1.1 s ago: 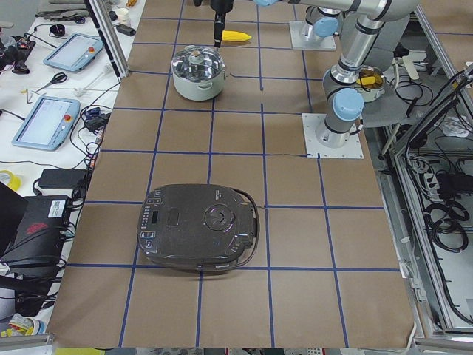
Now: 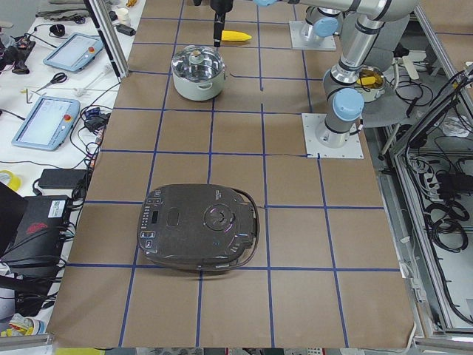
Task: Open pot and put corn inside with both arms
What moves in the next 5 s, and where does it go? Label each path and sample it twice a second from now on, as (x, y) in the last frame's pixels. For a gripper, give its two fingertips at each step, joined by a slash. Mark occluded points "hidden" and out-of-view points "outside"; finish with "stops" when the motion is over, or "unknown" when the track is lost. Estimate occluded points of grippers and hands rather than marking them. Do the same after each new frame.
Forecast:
left gripper: (217, 48)/(218, 41) (219, 49)/(219, 41) (219, 49)/(220, 42) (220, 49)/(221, 42) (215, 48)/(216, 42) (206, 48)/(207, 41) (198, 47)/(199, 40) (194, 54)/(195, 46) (193, 63)/(194, 56) stops

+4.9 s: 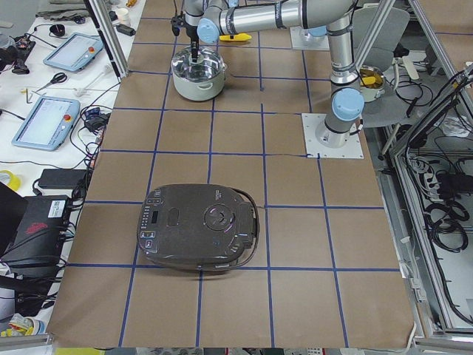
glass pot lid: (197, 61) (194, 68) (190, 74) (186, 80) (191, 118) (194, 132) (198, 139) (202, 147) (203, 151) stops
yellow corn cob: (235, 36) hidden hidden hidden (197, 30) (197, 41) (197, 56) (197, 70) stops
left gripper: (194, 61)/(195, 57) (191, 67)/(192, 62) (187, 72)/(188, 68) (184, 78)/(184, 74) (186, 117)/(187, 112) (190, 131)/(191, 126) (194, 138)/(194, 133) (197, 145)/(198, 140) (199, 150)/(200, 143) (200, 153)/(201, 145) (196, 136)/(197, 128)
right gripper: (231, 39)/(231, 34) (227, 34)/(227, 29) (224, 30)/(224, 25) (220, 25)/(220, 20) (197, 31)/(197, 26) (193, 41)/(193, 35) (193, 50)/(194, 44) (194, 60)/(194, 53) (198, 41)/(199, 35) (204, 13)/(204, 7) outside

